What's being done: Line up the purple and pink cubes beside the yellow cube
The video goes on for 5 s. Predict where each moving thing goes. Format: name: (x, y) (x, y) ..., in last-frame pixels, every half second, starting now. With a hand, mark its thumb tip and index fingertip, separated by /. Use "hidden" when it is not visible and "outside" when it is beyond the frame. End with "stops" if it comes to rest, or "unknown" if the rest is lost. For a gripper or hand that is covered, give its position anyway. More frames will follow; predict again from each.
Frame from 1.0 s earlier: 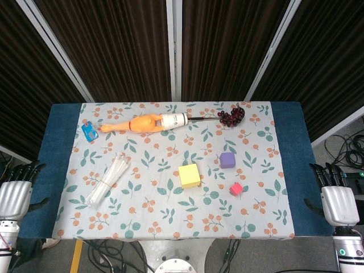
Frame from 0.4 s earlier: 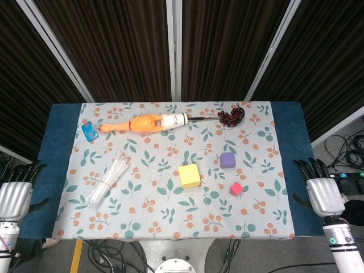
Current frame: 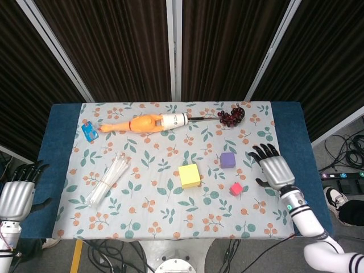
purple cube: (227, 160) (227, 160) (225, 160) (213, 169) (206, 174) (204, 177) stops
right robot hand: (256, 179)/(248, 154) (237, 167)/(230, 148) (231, 167)/(225, 151) (219, 175)/(213, 159) (212, 180)/(206, 165) (209, 183)/(203, 168) (207, 184)/(201, 168) (207, 183)/(200, 166) (218, 186)/(210, 168) (240, 192)/(231, 176) (244, 194)/(235, 180)

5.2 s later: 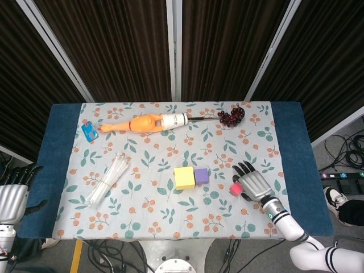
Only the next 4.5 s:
pink cube: (236, 189) (232, 184) (218, 176) (213, 175) (212, 174) (211, 175) (211, 175) (210, 175) (206, 175) (205, 175)
right robot hand: (242, 194)/(234, 181) (236, 188)/(231, 176) (222, 181)/(218, 170) (216, 180)/(213, 168) (214, 180)/(210, 167) (218, 180)/(213, 165) (221, 174)/(216, 156) (216, 173)/(210, 154) (211, 173)/(204, 156) (225, 168)/(220, 151)

